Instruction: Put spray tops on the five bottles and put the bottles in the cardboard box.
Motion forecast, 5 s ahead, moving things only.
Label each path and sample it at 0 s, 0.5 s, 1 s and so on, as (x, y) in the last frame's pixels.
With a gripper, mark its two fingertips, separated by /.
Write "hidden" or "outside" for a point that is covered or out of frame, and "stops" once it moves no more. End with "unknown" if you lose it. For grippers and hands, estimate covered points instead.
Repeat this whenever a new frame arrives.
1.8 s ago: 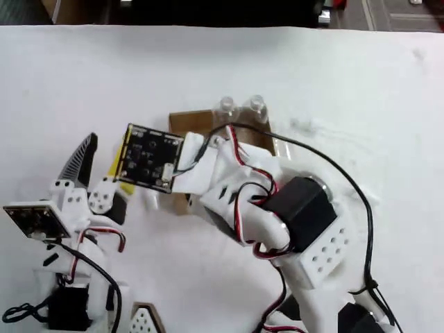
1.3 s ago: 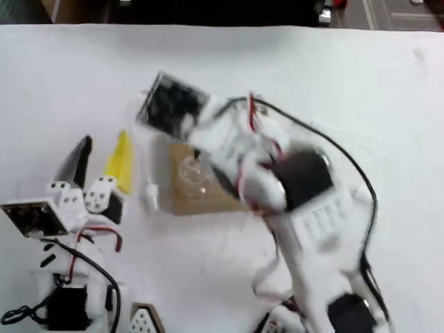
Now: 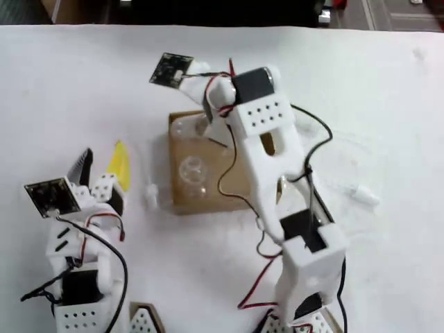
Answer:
clear plastic bottle: (196, 128) (191, 133) (186, 138) stops
left gripper: (90, 148)/(119, 140) (90, 148)/(119, 140) (90, 148)/(119, 140) (90, 148)/(119, 140) (93, 150)/(120, 146) (108, 162)/(126, 169) (123, 174)/(131, 193) (137, 184)/(136, 212) (145, 190)/(136, 216) (149, 192)/(136, 214) (152, 192)/(139, 208)
right gripper: (207, 140)/(215, 117) (201, 140)/(210, 118) (189, 143)/(199, 120) (182, 136)/(199, 110) (199, 106)/(224, 85) (243, 135)/(271, 121) (287, 163)/(317, 157) (322, 187)/(354, 187) (325, 191)/(355, 191) stops

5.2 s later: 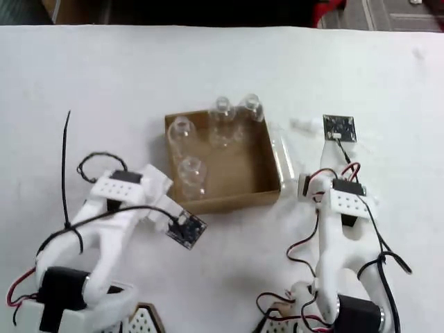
white spray top with tube: hidden hidden hidden (140, 80) (152, 75) (163, 71) (171, 65) (168, 51) (164, 37) (161, 29) (164, 44)
left gripper: (153, 191)/(142, 205) (148, 190)/(138, 203) (139, 119)/(148, 129) (133, 62)/(157, 69) (145, 60)/(167, 66) (156, 59)/(177, 63) (164, 56)/(185, 57) (160, 42)/(182, 43) (155, 28)/(179, 29) (152, 20)/(176, 20) (155, 34)/(178, 35)

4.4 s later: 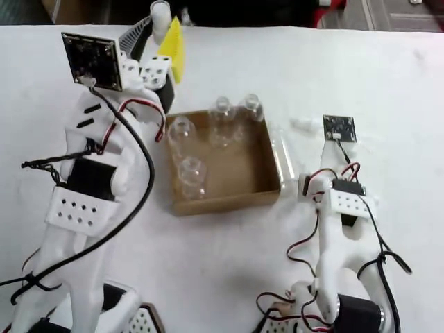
white spray top with tube: (161, 26) (163, 41) (166, 55) (169, 69) (154, 71) (161, 71) (163, 72) (163, 75) (162, 77) (172, 91) (184, 109)
left gripper: (152, 17)/(176, 17) (154, 31)/(178, 32) (157, 45)/(179, 46) (160, 58)/(180, 60) (143, 59)/(168, 60) (151, 59)/(173, 60) (153, 61)/(175, 63) (152, 64)/(175, 65) (152, 67)/(175, 68) (164, 81)/(184, 83) (179, 98)/(196, 101)

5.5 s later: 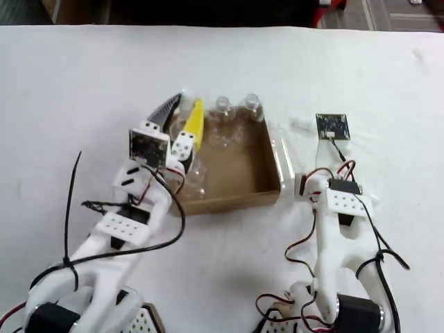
white spray top with tube: (186, 106) (185, 118) stops
left gripper: (181, 94)/(200, 99) (173, 93)/(197, 98) (160, 85)/(187, 92) (134, 111)/(159, 112) (108, 136)/(131, 132) (99, 146)/(121, 140) (103, 146)/(123, 141) (93, 147)/(112, 140) (86, 151)/(105, 144) (84, 157)/(104, 151) (89, 161)/(107, 155)
right gripper: (323, 191)/(351, 190) (323, 191)/(351, 190) (323, 191)/(351, 190) (326, 191)/(354, 191) (329, 190)/(357, 192) (342, 187)/(367, 193) (360, 181)/(383, 194) (366, 182)/(387, 198) (368, 183)/(386, 201) (370, 186)/(384, 203) (371, 167)/(382, 178)

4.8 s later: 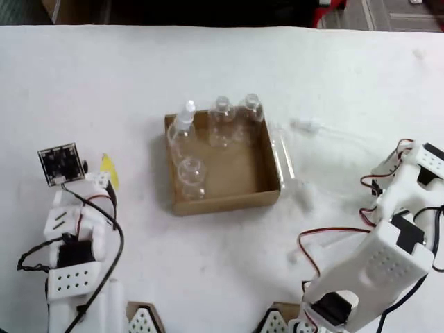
white spray top with tube: (359, 198) hidden hidden hidden (210, 10) (210, 31) (206, 32) (206, 28) (209, 29) (209, 42) (215, 61)
left gripper: (85, 160)/(105, 153) (95, 161)/(111, 156) (104, 163)/(118, 159) (113, 164)/(125, 162) stops
right gripper: (375, 192)/(384, 204) (365, 130)/(379, 138) (355, 68)/(374, 72) (345, 6)/(370, 6) (217, 5)/(240, 1) (195, 25)/(220, 20) (192, 27)/(216, 23) (193, 25)/(216, 21) (196, 25)/(219, 22) (197, 35)/(220, 33) (203, 53)/(225, 51)

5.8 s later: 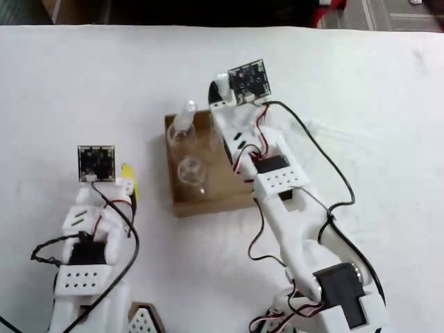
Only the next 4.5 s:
white spray top with tube: (223, 92) (225, 108) stops
right gripper: (213, 81)/(232, 79) (216, 80)/(245, 74) (264, 57)/(293, 51) (273, 79)/(302, 75) (282, 101)/(311, 99) (281, 116)/(310, 113) (278, 123)/(307, 120) (284, 125)/(311, 123) (300, 122)/(324, 123) (288, 126)/(311, 123)

